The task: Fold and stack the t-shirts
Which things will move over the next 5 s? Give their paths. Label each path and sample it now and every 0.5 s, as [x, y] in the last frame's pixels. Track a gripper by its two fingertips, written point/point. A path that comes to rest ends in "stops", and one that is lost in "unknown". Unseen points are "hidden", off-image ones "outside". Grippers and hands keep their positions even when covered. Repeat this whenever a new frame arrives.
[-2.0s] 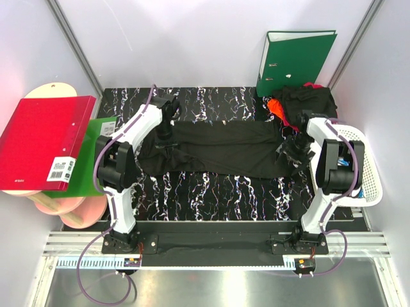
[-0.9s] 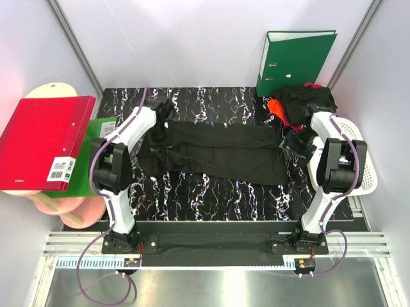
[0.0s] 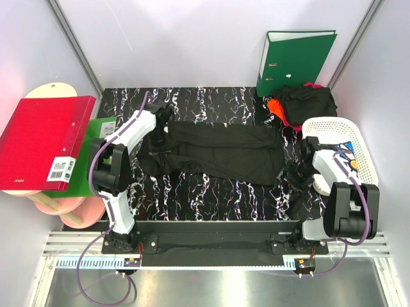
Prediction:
black t-shirt: [217, 151] [217, 151] [217, 151] [213, 147] [213, 144] stops
left gripper: [158, 154]/[162, 154] [158, 152]/[161, 152] [157, 152]/[161, 152] [152, 148]/[156, 148] [156, 128]/[160, 128] [146, 127]/[169, 124] [145, 125]/[170, 123] [150, 142]/[172, 141] [157, 142]/[177, 141] [162, 133]/[167, 133] [161, 123]/[165, 122]
right gripper: [279, 177]/[293, 193] [276, 179]/[285, 188] [278, 178]/[283, 182] [284, 161]/[288, 164] [280, 151]/[284, 153] [277, 144]/[281, 146] [273, 137]/[286, 148] [278, 123]/[292, 130] [277, 123]/[291, 130] [276, 126]/[289, 132] [274, 128]/[287, 133]

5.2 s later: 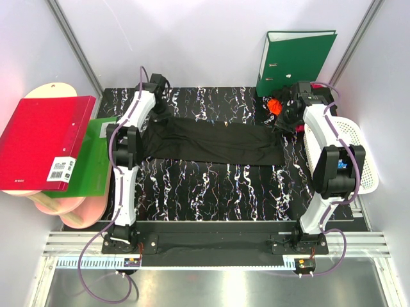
left gripper: [160, 120]/[165, 119] [162, 120]/[166, 119] [162, 129]/[166, 128] [165, 123]/[170, 122] [162, 116]/[166, 115] [159, 123]/[163, 122] [163, 119]/[167, 118] [164, 114]/[169, 113] [160, 116]/[165, 115] [153, 116]/[157, 115] [156, 116]/[161, 115]
right gripper: [274, 129]/[286, 134] [271, 131]/[283, 136] [269, 132]/[281, 137] [268, 132]/[280, 137] stops

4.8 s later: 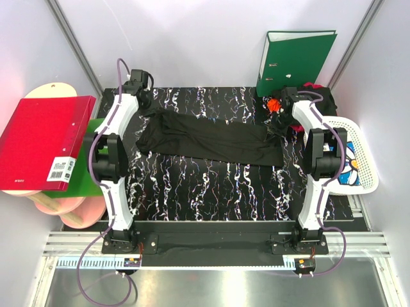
black t-shirt: [211, 139] [211, 139] [211, 139] [211, 139] [211, 139] [213, 135] [213, 135] [214, 135] [216, 137] [217, 142] [216, 151]
left gripper: [148, 115]/[152, 114] [167, 118]/[171, 116] [169, 113]/[175, 110] [165, 129]/[175, 126] [163, 135]/[176, 133] [165, 126]/[178, 124] [164, 128]/[178, 125] [170, 127]/[183, 126] [181, 133]/[195, 133] [178, 134]/[191, 133] [170, 127]/[186, 125]
right gripper: [266, 135]/[277, 138] [266, 135]/[277, 138] [267, 136]/[277, 139] [267, 136]/[277, 139] [267, 136]/[277, 139] [267, 136]/[277, 139] [267, 137]/[277, 140] [259, 130]/[272, 133] [252, 127]/[266, 128] [257, 138]/[268, 138] [246, 153]/[257, 153]

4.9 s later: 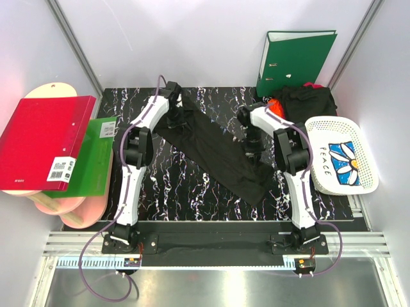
black t-shirt: [217, 150] [215, 151] [215, 152] [216, 152] [216, 152] [216, 152] [215, 152] [214, 152] [225, 144] [232, 141] [233, 141]
left gripper: [171, 127]/[186, 125] [167, 126]/[184, 124] [152, 119]/[171, 116] [145, 134]/[167, 133] [144, 143]/[166, 140] [147, 146]/[168, 143] [148, 147]/[170, 145] [148, 149]/[169, 147] [148, 151]/[170, 149] [175, 160]/[198, 150] [205, 182]/[225, 173]
right gripper: [248, 155]/[258, 155] [240, 144]/[254, 143] [229, 123]/[245, 121] [207, 111]/[221, 120] [205, 97]/[217, 110] [199, 102]/[211, 112] [194, 109]/[204, 115] [195, 114]/[199, 117] [222, 105]/[226, 108] [233, 100]/[244, 109] [249, 82]/[263, 95]

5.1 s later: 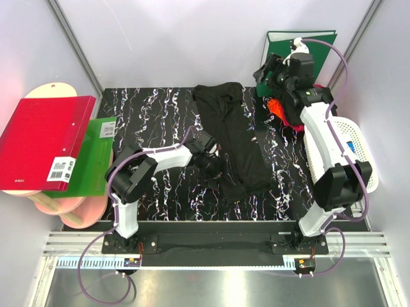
black t-shirt: [233, 141] [234, 143] [228, 150] stops
left gripper: [212, 188]/[231, 180] [217, 197]/[231, 200] [200, 201]/[212, 205] [190, 210]/[212, 205] [188, 190]/[213, 183] [178, 206]/[200, 198] [191, 206]/[209, 196] [202, 207]/[209, 206] [201, 198]/[208, 194] stops
right gripper: [254, 76]/[268, 90] [268, 85]/[281, 99] [267, 95]/[283, 108] [261, 104]/[279, 118] [253, 137]/[272, 149] [254, 184]/[269, 200] [252, 194]/[263, 206] [249, 187]/[255, 190] [253, 197]/[259, 199] [253, 196]/[266, 213] [251, 190]/[260, 198]

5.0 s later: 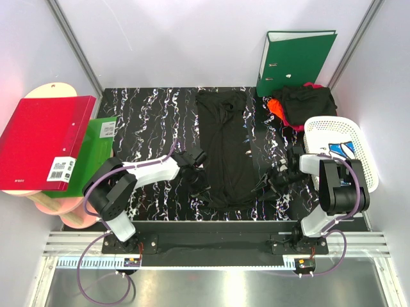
black t-shirt: [226, 152] [226, 152] [225, 149] [224, 140] [222, 135] [222, 133] stops
left gripper: [201, 196]/[208, 193] [200, 196]/[208, 193] [202, 189]/[209, 186] [205, 168]/[210, 166] [201, 151]/[205, 149] [202, 144]/[206, 142] [203, 139]/[210, 135] [188, 139]/[210, 129] [192, 142]/[203, 137] [194, 144]/[198, 144] [191, 147]/[195, 146]
right gripper: [252, 190]/[261, 198] [245, 191]/[252, 194] [246, 191]/[251, 192] [244, 171]/[248, 172] [239, 149]/[243, 150] [242, 142]/[245, 143] [245, 132]/[251, 137] [241, 117]/[254, 137] [225, 135]/[235, 142] [212, 143]/[217, 144] [212, 130]/[216, 130]

